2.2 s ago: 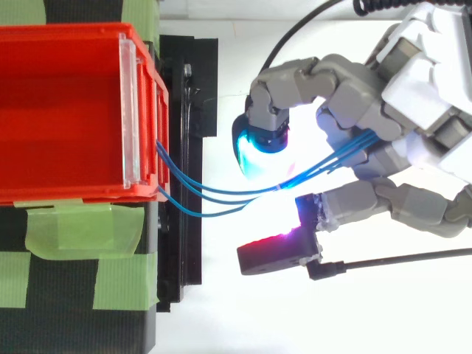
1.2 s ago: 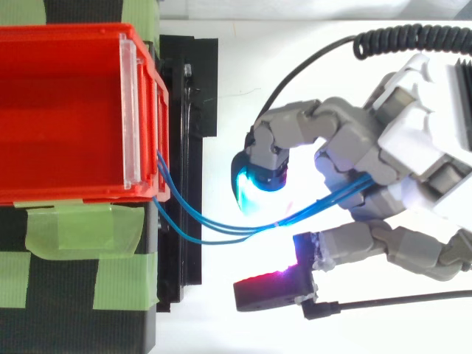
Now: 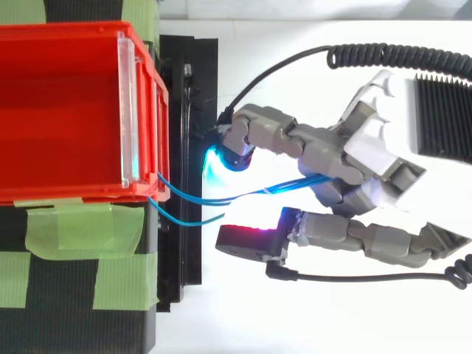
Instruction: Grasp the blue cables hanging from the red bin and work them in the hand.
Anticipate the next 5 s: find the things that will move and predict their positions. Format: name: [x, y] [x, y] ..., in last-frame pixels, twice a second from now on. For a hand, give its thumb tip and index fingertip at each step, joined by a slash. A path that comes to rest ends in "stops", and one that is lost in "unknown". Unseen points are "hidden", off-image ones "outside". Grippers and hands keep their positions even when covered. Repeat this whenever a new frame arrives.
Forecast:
blue cable bundle: [242, 197] [243, 204] [248, 210] [249, 204] [251, 202] [257, 192] [265, 182] [268, 182] stops
robot hand: [223, 225]/[215, 190] [223, 234]/[215, 197] [218, 240]/[209, 210] [218, 233]/[206, 208] [218, 232]/[205, 206] [216, 222]/[203, 199] [218, 216]/[205, 189] [219, 218]/[206, 189] [220, 221]/[206, 192] stops

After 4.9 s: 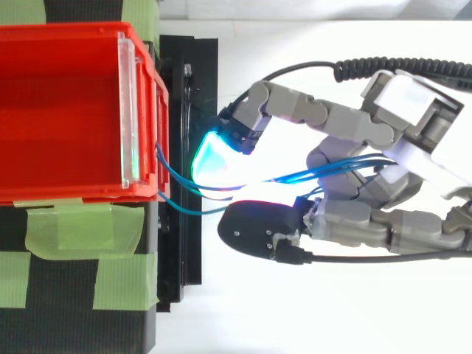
blue cable bundle: [271, 182] [269, 182] [270, 180] [272, 177] [274, 173] [277, 177] [277, 179] [277, 178] [277, 180] [277, 179] [278, 196]
robot hand: [222, 218]/[205, 194] [221, 221]/[204, 194] [224, 215]/[204, 194] [226, 212]/[204, 190] [227, 209]/[205, 187] [231, 212]/[208, 194] [232, 214]/[209, 198] [235, 212]/[211, 200] [236, 210]/[211, 201] [237, 209]/[212, 201] [239, 226]/[215, 214]

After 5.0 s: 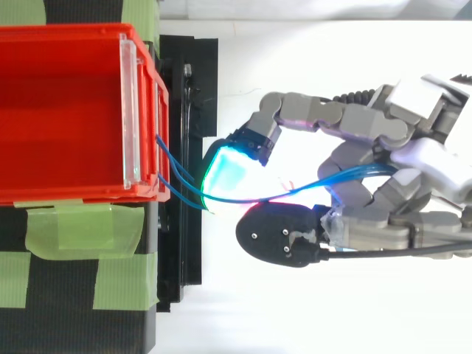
blue cable bundle: [278, 196] [276, 212] [275, 216] [276, 221] [279, 213] [282, 201] [283, 191] [286, 172] [285, 162] [283, 157] [281, 154]
robot hand: [239, 226]/[215, 214] [243, 259]/[217, 228] [261, 290]/[220, 233] [272, 298]/[242, 259] [268, 280]/[253, 258] [264, 262]/[257, 249] [272, 262]/[256, 238] [273, 231]/[261, 210] [269, 218]/[258, 198] [255, 201]/[249, 187] [242, 185]/[240, 175]

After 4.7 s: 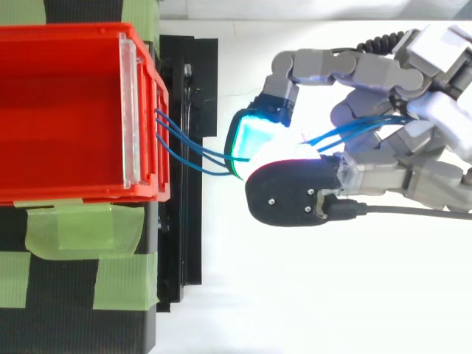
blue cable bundle: [282, 153] [280, 154] [280, 155] [281, 166] [284, 171] [288, 173] stops
robot hand: [249, 190]/[245, 179] [237, 182]/[237, 173] [236, 183]/[239, 173] [236, 195]/[238, 185] [246, 197]/[249, 187] [257, 196]/[263, 185] stops

